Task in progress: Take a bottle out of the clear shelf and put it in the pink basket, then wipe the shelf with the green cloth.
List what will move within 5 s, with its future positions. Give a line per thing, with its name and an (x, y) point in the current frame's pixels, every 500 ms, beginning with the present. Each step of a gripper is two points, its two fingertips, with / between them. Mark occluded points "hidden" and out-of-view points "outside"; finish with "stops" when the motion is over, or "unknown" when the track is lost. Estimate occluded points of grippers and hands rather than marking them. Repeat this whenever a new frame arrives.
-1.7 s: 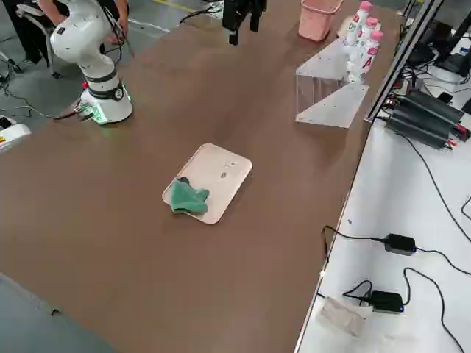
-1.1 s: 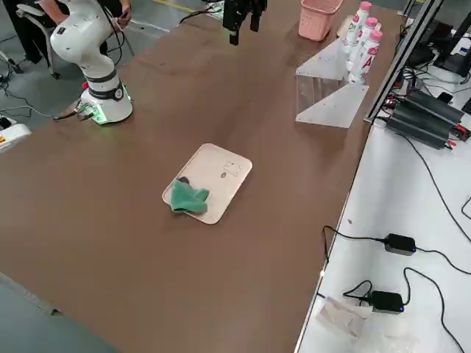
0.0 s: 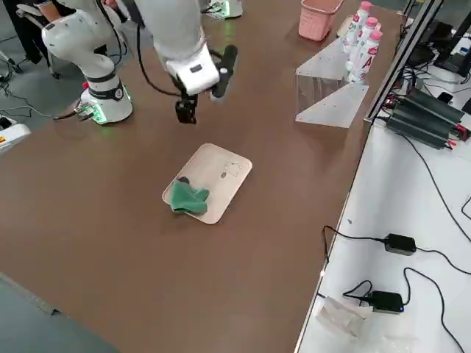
green cloth: (188, 197) (188, 197) (188, 197) (188, 197) (188, 197) (188, 197) (188, 197) (188, 197) (188, 194) (204, 173) (224, 147)
white bottle with pink cap: (357, 25) (357, 25) (357, 25) (357, 25) (357, 25) (357, 25) (357, 25) (357, 25) (355, 23) (353, 16) (351, 7)
robot's left gripper: outside outside outside (363, 1)/(373, 1) (365, 5)/(373, 4) (364, 6)/(372, 5) (365, 7)/(372, 6) (366, 7)/(372, 6) (366, 5)/(371, 4) outside outside
robot's right gripper: (192, 123)/(202, 94) (180, 180)/(186, 150) (174, 210)/(181, 183) (178, 213)/(185, 187) (179, 211)/(186, 185) (179, 206)/(185, 180) (183, 203)/(187, 184) (185, 199)/(187, 193) (187, 189)/(187, 188) (209, 154)/(210, 153) (233, 121)/(233, 120)

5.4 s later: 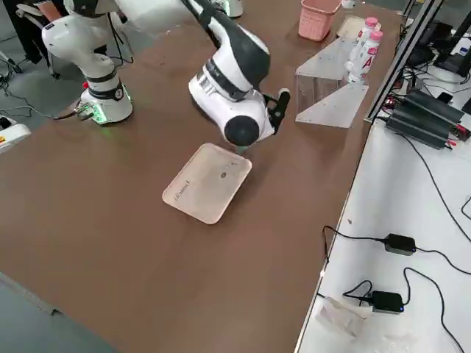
green cloth: (239, 126) (252, 122) (264, 119) (273, 124) (284, 111) (296, 85) (295, 58) (301, 42) (310, 42) (318, 46) (322, 49)
white bottle with pink cap: (349, 1) hidden hidden hidden hidden hidden (321, 2) (320, 8) hidden hidden hidden
robot's right gripper: (253, 88)/(253, 87) (269, 71)/(269, 70) (274, 84)/(274, 83) (279, 101)/(279, 100) (298, 90)/(297, 90) (302, 62)/(302, 62) (301, 35)/(301, 35) (311, 15)/(311, 14) (318, 23)/(318, 22) (331, 19)/(330, 18) (335, 26)/(335, 26)

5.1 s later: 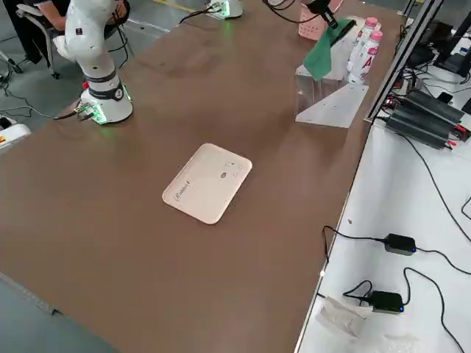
green cloth: (322, 50) (322, 52) (322, 55) (323, 57) (324, 58) (326, 60) (327, 62) (327, 65) (328, 67) (330, 66) (333, 65)
robot's right gripper: (335, 26)/(335, 26) (336, 28)/(336, 27) (334, 34)/(334, 33) (335, 35)/(334, 35) (336, 43)/(335, 42) (338, 40)/(337, 40) (342, 35)/(342, 34) (342, 43)/(342, 43) (340, 52)/(340, 52) (347, 44)/(347, 44) (348, 46)/(348, 46)

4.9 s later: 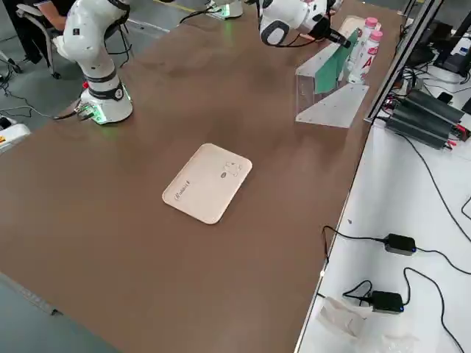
robot's right gripper: (349, 45)/(348, 45) (343, 55)/(342, 55) (341, 53)/(340, 53) (339, 50)/(339, 50) (336, 49)/(335, 48) (346, 38)/(346, 38) (347, 46)/(347, 46) (345, 54)/(345, 53) (344, 43)/(344, 43) (345, 41)/(345, 41) (352, 52)/(352, 52)

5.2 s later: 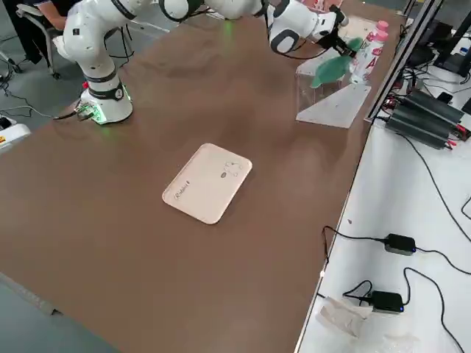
green cloth: (334, 65) (332, 67) (330, 68) (330, 68) (329, 74) (329, 77) (327, 71) stops
robot's right gripper: (354, 54)/(354, 54) (352, 53)/(352, 53) (343, 53)/(343, 53) (341, 53)/(341, 53) (339, 61)/(339, 60) (340, 69)/(340, 69) (338, 59)/(337, 59) (335, 46)/(335, 46) (333, 38)/(333, 38) (338, 45)/(338, 44) (339, 64)/(339, 64)

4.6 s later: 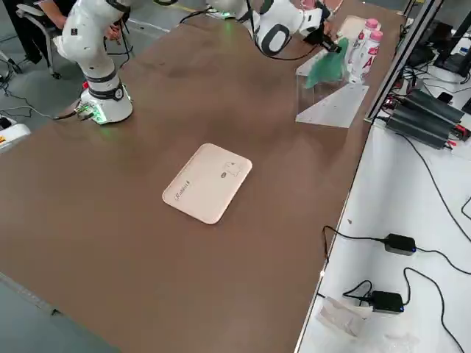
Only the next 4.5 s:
green cloth: (327, 65) (327, 68) (326, 71) (314, 67) (302, 63) (303, 68) (304, 74) (305, 76) (306, 78) (307, 79)
robot's right gripper: (340, 49)/(339, 49) (339, 66)/(339, 66) (336, 55)/(336, 54) (322, 51)/(322, 50) (310, 44)/(310, 44) (309, 49)/(308, 49) (317, 57)/(317, 57) (322, 61)/(321, 61) (320, 66)/(320, 66) (318, 60)/(318, 60)

